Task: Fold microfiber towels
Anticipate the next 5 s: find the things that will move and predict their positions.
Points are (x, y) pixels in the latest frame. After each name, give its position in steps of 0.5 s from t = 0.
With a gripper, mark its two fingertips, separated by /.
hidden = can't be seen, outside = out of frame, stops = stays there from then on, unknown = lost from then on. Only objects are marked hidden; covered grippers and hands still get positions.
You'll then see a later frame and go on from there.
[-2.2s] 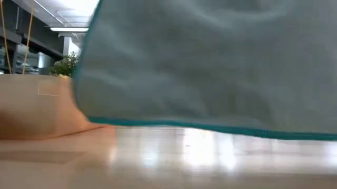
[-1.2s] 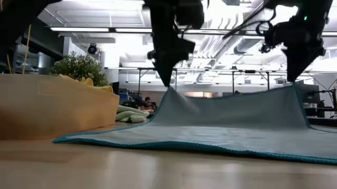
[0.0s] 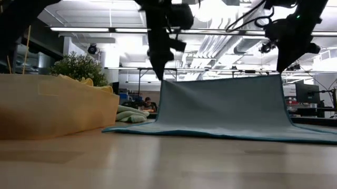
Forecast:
light blue towel with teal trim: (226, 113) (227, 110) (231, 109) (232, 113) (232, 119) (232, 125) (232, 126) (232, 126) (234, 125) (237, 124) (237, 124)
robot's left gripper: (160, 79)/(160, 79) (158, 67)/(158, 67) (148, 58)/(148, 58) (129, 82)/(129, 82) (124, 91)/(124, 91) (120, 89)/(117, 89) (151, 51)/(143, 46) (167, 48)/(165, 40) (166, 48)/(165, 40) (160, 51)/(158, 43) (167, 48)/(164, 41)
robot's right gripper: (279, 72)/(279, 72) (295, 64)/(295, 64) (327, 61)/(327, 61) outside outside outside (336, 60)/outside (302, 114)/(303, 114) (308, 105)/(308, 105) outside (294, 106)/(294, 106)

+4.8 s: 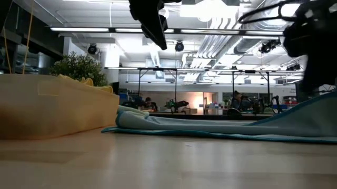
light blue towel with teal trim: (237, 123) (236, 125) (232, 128) (229, 130) (229, 130) (229, 130) (229, 130) (229, 130) (229, 130) (232, 126) (235, 121)
robot's left gripper: (165, 49)/(162, 42) (167, 48)/(165, 41) (167, 53)/(165, 45) (180, 64)/(179, 60) (158, 98)/(156, 95) (152, 118)/(148, 117) (152, 120)/(151, 120) (151, 120)/(151, 120) (151, 120)/(151, 120) (151, 120)/(151, 120) (153, 118)/(153, 118)
robot's right gripper: (307, 90)/(307, 90) (301, 117)/(301, 117) outside (294, 62)/(294, 62) (290, 68)/(290, 68) (288, 71)/(288, 71) (291, 83)/(291, 83) (303, 101)/(304, 104) (304, 123)/(301, 124) (308, 133)/(306, 132) (305, 122)/(305, 122)

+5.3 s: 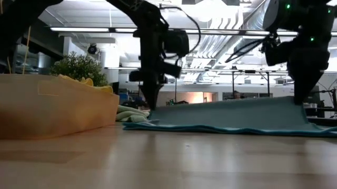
light blue towel with teal trim: (237, 119) (238, 118) (240, 117) (241, 116) (243, 119) (243, 121) (241, 123) (236, 126) stops
robot's left gripper: (152, 108)/(152, 108) (152, 92)/(152, 92) (150, 91)/(150, 91) (129, 110)/(129, 110) (133, 112)/(133, 112) (141, 111)/(141, 111) (135, 111)/(131, 110) (163, 86)/(159, 79) (149, 120)/(149, 119) (150, 109)/(149, 108) (152, 115)/(149, 116)
robot's right gripper: (299, 106)/(299, 106) (310, 97)/(310, 97) (333, 89)/(333, 89) outside outside outside outside (336, 87)/(332, 90) (330, 85)/(328, 88) stops

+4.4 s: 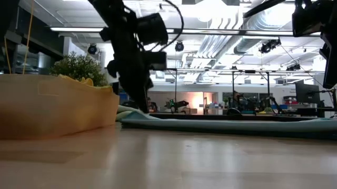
light blue towel with teal trim: (233, 127) (233, 127) (235, 127) (236, 127) (239, 127) (243, 125) (243, 125) (243, 125) (245, 126) (252, 126) (258, 121)
robot's left gripper: (148, 113)/(147, 113) (154, 109)/(152, 110) (153, 124)/(151, 127) (152, 124)/(151, 127) (150, 126)/(151, 128) (155, 125)/(159, 127) (154, 125)/(159, 127) (154, 125)/(159, 127) (156, 124)/(161, 125) (168, 85)/(171, 84) (151, 81)/(154, 77)
robot's right gripper: (330, 85)/(328, 88) (329, 85)/(328, 88) (314, 83)/(319, 88) (292, 118)/(295, 119) (331, 126)/(331, 126) (307, 114)/(307, 114) (317, 98)/(319, 99) (311, 123)/(331, 132) (312, 132)/(327, 137) (327, 131)/(327, 131) (317, 109)/(317, 109)

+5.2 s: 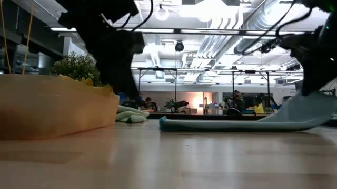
light blue towel with teal trim: (261, 119) (254, 112) (250, 109) (237, 107) (216, 114) (210, 118) (207, 123) (207, 123) (204, 123) (195, 122) (192, 122)
translucent orange bin: (53, 106) (35, 103) (39, 106) stops
yellow towel: (82, 92) (65, 76) (45, 87) (42, 88) stops
robot's left gripper: (137, 98)/(139, 95) (135, 122)/(136, 122) (141, 114)/(141, 114) (143, 131)/(143, 131) (149, 129)/(149, 129) (149, 128)/(149, 128) (142, 112)/(142, 112) (189, 79)/(190, 79) (166, 126)/(166, 126) (157, 120)/(157, 120) (142, 113)/(142, 113)
robot's right gripper: (307, 97)/(307, 97) (280, 82)/(280, 82) (271, 77)/(271, 77) (241, 64)/(241, 64) (196, 76)/(196, 76) (185, 92)/(185, 93) (170, 62)/(180, 81) (230, 90)/(243, 100) (226, 122)/(241, 129) (231, 102)/(244, 109) (219, 120)/(235, 130)

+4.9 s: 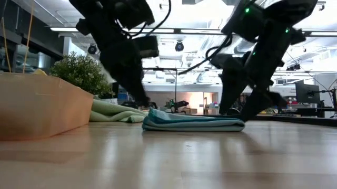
light blue towel with teal trim: (192, 122) (192, 122) (211, 121) (241, 116) (225, 116) (215, 115) (208, 115) (203, 116) stops
robot's left gripper: (149, 105)/(149, 105) (139, 131)/(139, 131) (151, 129)/(151, 129) (175, 114)/(175, 114) (175, 129)/(175, 129) (177, 130)/(177, 130) (178, 129)/(178, 129) (174, 128)/(174, 128) (177, 95)/(177, 95) (190, 93)/(190, 93) (191, 97)/(191, 97)
robot's right gripper: (222, 113)/(238, 122) (220, 124)/(235, 132) (246, 125)/(246, 125) (260, 97)/(260, 97) (230, 91)/(230, 91) (200, 96)/(200, 96) (188, 100)/(190, 101) (182, 80)/(194, 96) (187, 63)/(197, 80) (221, 98)/(222, 99) (200, 106)/(200, 106)

